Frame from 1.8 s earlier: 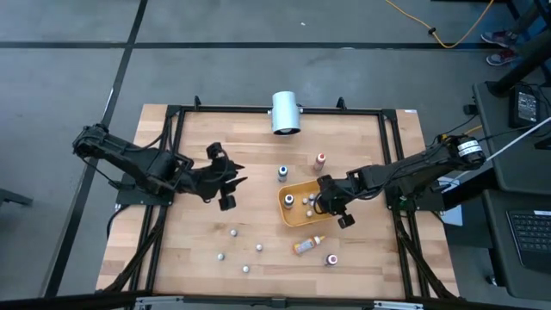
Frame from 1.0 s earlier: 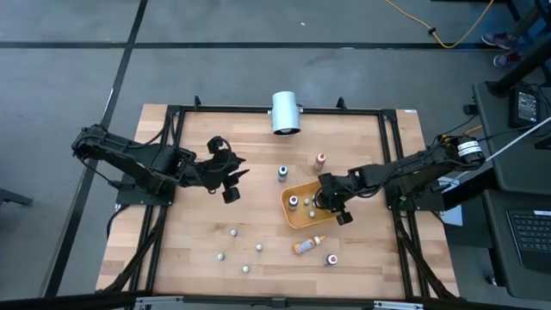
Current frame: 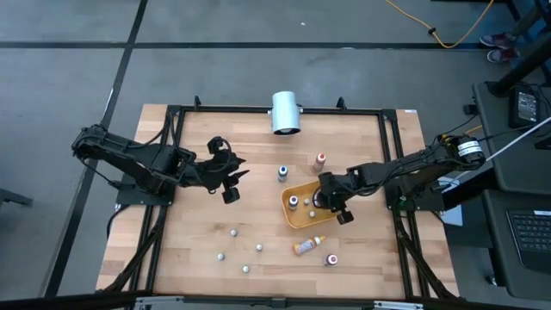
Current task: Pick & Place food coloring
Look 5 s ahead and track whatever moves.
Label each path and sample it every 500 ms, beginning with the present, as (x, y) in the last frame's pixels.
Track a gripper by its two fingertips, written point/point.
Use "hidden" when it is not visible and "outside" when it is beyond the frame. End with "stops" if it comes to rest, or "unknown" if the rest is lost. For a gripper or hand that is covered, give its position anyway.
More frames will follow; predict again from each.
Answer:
robot's right gripper: (324, 208)/(322, 203) (321, 206)/(318, 201) (330, 232)/(321, 219) (327, 238)/(318, 226) (326, 243)/(316, 232) (326, 246)/(316, 235) (328, 245)/(318, 234) (326, 242)/(320, 233) (323, 241)/(319, 236) stops

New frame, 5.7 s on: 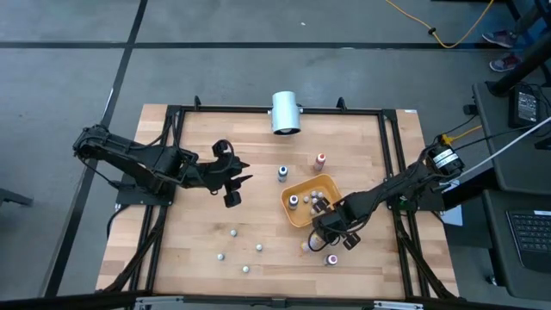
yellow food coloring bottle: (313, 241) (318, 238) (323, 234) (327, 233) (327, 234) (329, 236) (330, 239) (327, 241) (326, 242) stops
robot's right gripper: (329, 228)/(328, 227) (334, 217)/(333, 216) (342, 219)/(342, 218) (344, 218)/(344, 218) (344, 231)/(342, 228) (347, 234)/(345, 227) (346, 229)/(342, 220) (341, 231)/(336, 222) (336, 233)/(332, 225) (334, 237)/(327, 227) (334, 235)/(327, 228)

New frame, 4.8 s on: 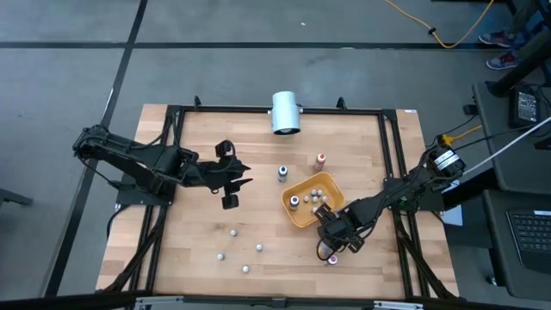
yellow food coloring bottle: (328, 246) (328, 246) (330, 241) (321, 230) (317, 226) stops
robot's right gripper: (335, 237)/(326, 227) (333, 234)/(329, 230) (341, 229)/(337, 225) (341, 220)/(341, 220) (335, 223)/(335, 222) (323, 211)/(323, 210) (320, 207)/(320, 207) (319, 206)/(319, 205) (335, 226)/(334, 225) (337, 235)/(328, 228) (327, 232)/(320, 225)

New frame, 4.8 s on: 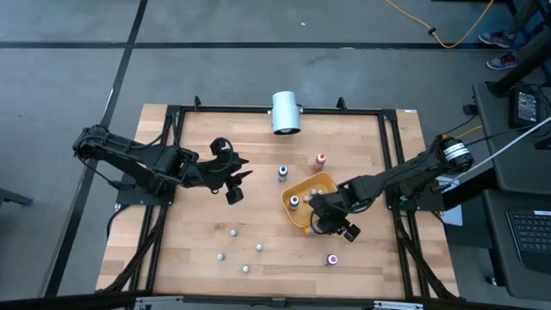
yellow food coloring bottle: (318, 225) (319, 226) (318, 230) (319, 239) (318, 239) (318, 236) (321, 226) (325, 214) (324, 201) (307, 196) (300, 198)
robot's left gripper: (249, 163)/(252, 171) (250, 164)/(253, 173) (250, 164)/(253, 173) (250, 165)/(253, 174) (250, 165)/(253, 174) (250, 165)/(253, 174) (250, 165)/(253, 174) (250, 165)/(253, 174) (261, 177)/(263, 186) (270, 171)/(273, 184) (275, 166)/(276, 180)
robot's right gripper: (328, 233)/(321, 226) (325, 230)/(319, 223) (325, 233)/(319, 225) (327, 239)/(318, 229) (323, 240)/(314, 230) (320, 237)/(315, 231) (322, 234)/(317, 227) (329, 220)/(325, 212) (327, 198)/(323, 190) (318, 186)/(313, 179) (314, 181)/(307, 177)

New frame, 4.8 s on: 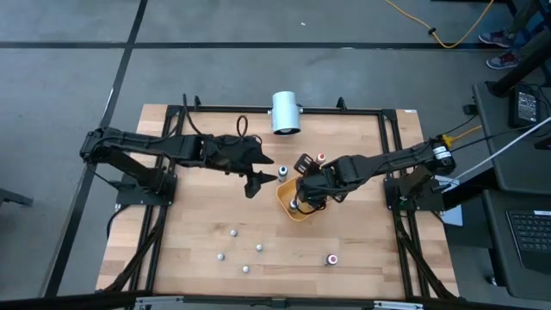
yellow food coloring bottle: (302, 197) (297, 198) (287, 216) (277, 234) stops
robot's left gripper: (274, 163)/(277, 178) (275, 159)/(274, 173) (271, 167)/(261, 179) (275, 182)/(262, 190) (275, 198)/(261, 203) (283, 202)/(270, 208) (282, 216)/(267, 221) (281, 218)/(270, 222) (278, 219)/(271, 222) stops
robot's right gripper: (316, 179)/(310, 174) (305, 190)/(298, 187) (291, 218)/(285, 216) (276, 229)/(271, 230) (276, 230)/(270, 230) (275, 232)/(270, 232) (274, 229)/(269, 229) (274, 229)/(269, 229) (273, 228)/(267, 228) (273, 227)/(267, 226) (275, 220)/(269, 218)

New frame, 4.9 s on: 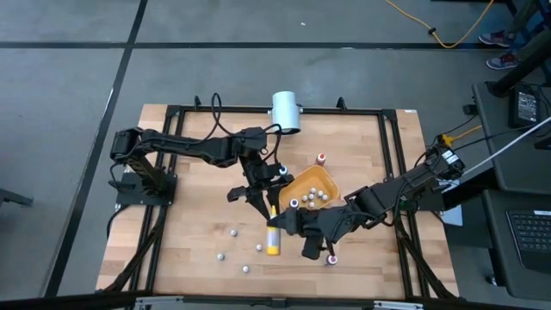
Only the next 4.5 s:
yellow food coloring bottle: (273, 235) (283, 219) (294, 203) (291, 178) (288, 178) (290, 182) (291, 183) stops
robot's left gripper: (277, 219)/(270, 221) (279, 216)/(272, 218) (293, 190)/(290, 195) (290, 168)/(289, 174) (290, 172)/(289, 178) (291, 176)/(290, 182) (292, 183)/(291, 189) (292, 187)/(291, 193) (292, 186)/(289, 197) (295, 176)/(292, 189)
robot's right gripper: (273, 221)/(268, 220) (292, 196)/(289, 191) (326, 181)/(332, 168) (348, 156)/(357, 146) (354, 157)/(362, 148) (343, 175)/(347, 163) (338, 171)/(342, 159) (335, 173)/(338, 160) stops

